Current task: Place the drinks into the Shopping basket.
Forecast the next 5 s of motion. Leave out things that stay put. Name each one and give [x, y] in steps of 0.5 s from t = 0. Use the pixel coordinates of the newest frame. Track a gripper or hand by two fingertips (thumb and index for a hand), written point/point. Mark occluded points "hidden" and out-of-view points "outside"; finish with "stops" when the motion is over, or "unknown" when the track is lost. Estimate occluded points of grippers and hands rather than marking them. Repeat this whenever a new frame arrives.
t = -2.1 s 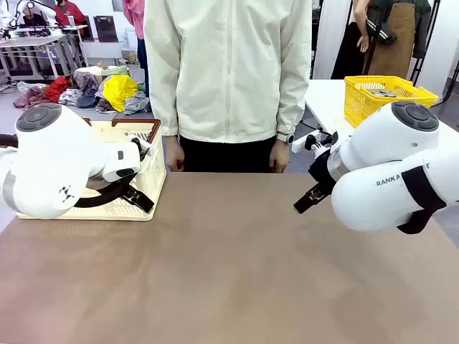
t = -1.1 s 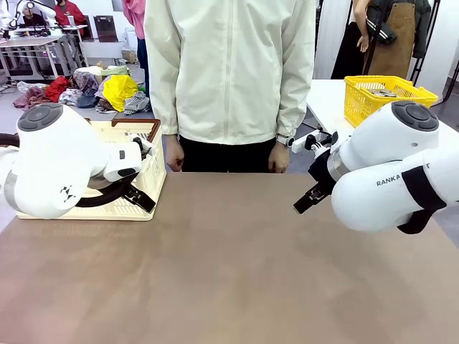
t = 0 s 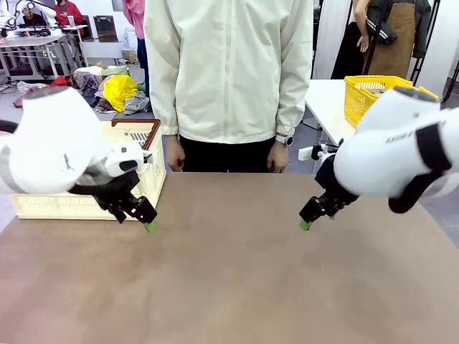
green soda can: [373, 101] hidden [373, 101] [373, 101] [373, 101] [373, 101] [373, 101] [377, 76] [375, 69] [331, 152] [267, 234]
hand on the left: [181, 169]/[176, 171] [181, 169]/[176, 171] [182, 169]/[178, 171] [187, 169]/[182, 171] [201, 169]/[196, 172] [216, 170]/[210, 172] [225, 170]/[219, 172] [225, 170]/[219, 174] [216, 171]/[210, 174] [194, 161]/[189, 163] [177, 145]/[175, 147]
hand on the right: [269, 168]/[275, 172] [269, 168]/[276, 172] [270, 168]/[276, 172] [278, 162]/[285, 165] [314, 134]/[322, 137] [349, 107]/[358, 108] [370, 91]/[379, 91] [368, 75]/[377, 67] [357, 73]/[371, 62] [314, 147]/[333, 151] [255, 227]/[280, 230]
robot's left gripper: [151, 229]/[126, 220] [91, 142]/[76, 156] outside outside outside stops
robot's right gripper: [329, 217]/[304, 226] [378, 171]/[364, 149] outside outside outside stops

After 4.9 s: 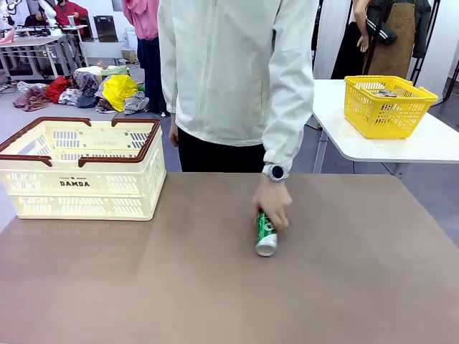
green soda can: [384, 100] [384, 100] [384, 100] [384, 100] [384, 100] [384, 100] [384, 100] [384, 100] [384, 100] [384, 100] [388, 89]
hand on the left: [177, 144]/[175, 146] [175, 147]/[173, 149] [174, 151]/[171, 153] [176, 157]/[173, 160] [184, 162]/[179, 166] [185, 162]/[181, 166] [187, 162]/[182, 166] [192, 164]/[187, 168] [199, 168]/[194, 171] outside [213, 167]/[208, 171]
hand on the right: [255, 224]/[279, 229] [254, 239]/[284, 234] [255, 226]/[290, 233] [271, 191]/[291, 196] [288, 160]/[294, 162] [289, 161]/[294, 163] [289, 163]/[295, 164] [288, 159]/[293, 161] [311, 120]/[320, 120] [360, 78]/[375, 76] [378, 83]/[394, 80]
robot's left gripper: outside outside outside outside outside outside [130, 176]/[112, 192] [144, 182]/[124, 195] [196, 181]/[167, 193] [272, 203]/[232, 204] [298, 215]/[259, 214]

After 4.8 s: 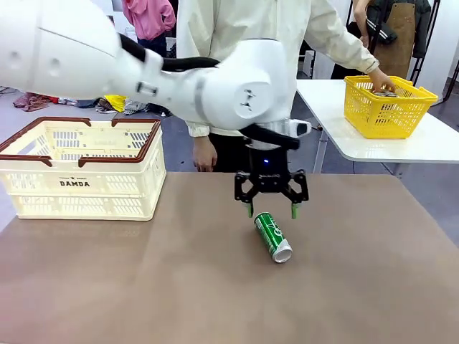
green soda can: [384, 100] [393, 73] [403, 45] [332, 97] [299, 151] [314, 174] [328, 197] [343, 220] stops
hand on the left: [213, 167]/[208, 171] [213, 168]/[208, 171] [213, 168]/[207, 171] [197, 168]/[192, 171] [190, 164]/[186, 166] [189, 162]/[185, 165] [188, 161]/[184, 164] [187, 159]/[184, 163] [193, 159]/[188, 164] [201, 161]/[196, 165] [202, 161]/[198, 164]
hand on the right: [377, 92]/[393, 92] [381, 70]/[397, 62] [386, 47]/[400, 33] [322, 95]/[341, 96] [293, 140]/[311, 147] [302, 145]/[320, 152] [310, 151]/[328, 156] [318, 156]/[337, 161] [293, 158]/[299, 160] [300, 167]/[306, 170] [302, 166]/[308, 169]
robot's left gripper: [292, 217]/[253, 215] [301, 215]/[262, 214] [291, 209]/[256, 215] [283, 211]/[251, 219] [269, 193]/[235, 204] [155, 144]/[110, 170] [75, 140]/[34, 179] [118, 147]/[78, 181] [242, 170]/[203, 191] [296, 217]/[260, 224] [304, 219]/[269, 223]

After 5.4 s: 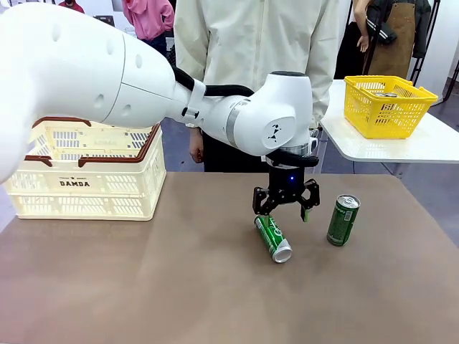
green soda can: [273, 237] [273, 237] [273, 237] [273, 237] [274, 236] [274, 223] [269, 198] [258, 184] [242, 165] [146, 105] [82, 97]
hand on the left: [202, 159]/[198, 163] [198, 162]/[194, 165] [194, 164]/[190, 167] [193, 166]/[187, 168] stops
hand on the right: [301, 162]/[306, 166] [296, 162]/[301, 166] [291, 162]/[296, 166] [287, 162]/[293, 166] [286, 162]/[292, 166] [286, 163]/[291, 167] [284, 166]/[289, 169] [283, 166]/[288, 169] [282, 167]/[287, 170] stops
robot's left gripper: [302, 221]/[267, 225] [287, 228]/[254, 232] [285, 239]/[254, 246] [284, 241]/[259, 245] [281, 244]/[266, 247] [281, 238]/[268, 241] [277, 199]/[261, 199] [272, 200]/[256, 200] [258, 173]/[243, 174] [143, 98]/[129, 100] [90, 115]/[76, 119]

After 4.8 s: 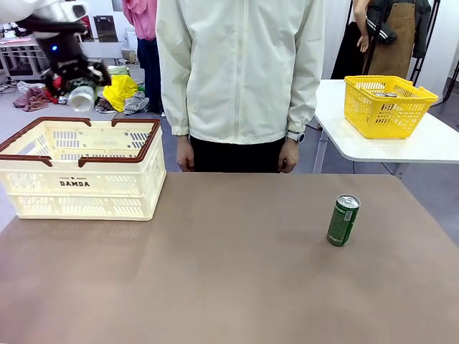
green soda can: [83, 94] [80, 102] [86, 121] [93, 139] [100, 158] [104, 165] [108, 173] [114, 177] [122, 178] [131, 178] hidden
robot's left gripper: [97, 106]/[83, 109] [96, 112]/[83, 116] [108, 128]/[95, 129] [113, 150]/[101, 150] [112, 166]/[100, 166] [112, 174]/[101, 174] [115, 173]/[97, 172] [119, 167]/[91, 166] [117, 152]/[88, 152] [90, 116]/[59, 119] outside

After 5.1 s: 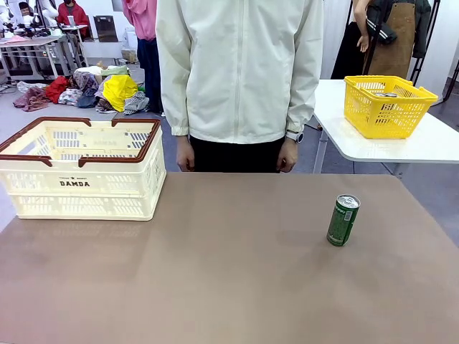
robot's right gripper: outside outside outside outside outside outside [411, 187]/[378, 169] [400, 189]/[366, 175] [370, 197]/[337, 191] [374, 204]/[338, 201] [370, 205]/[334, 201]

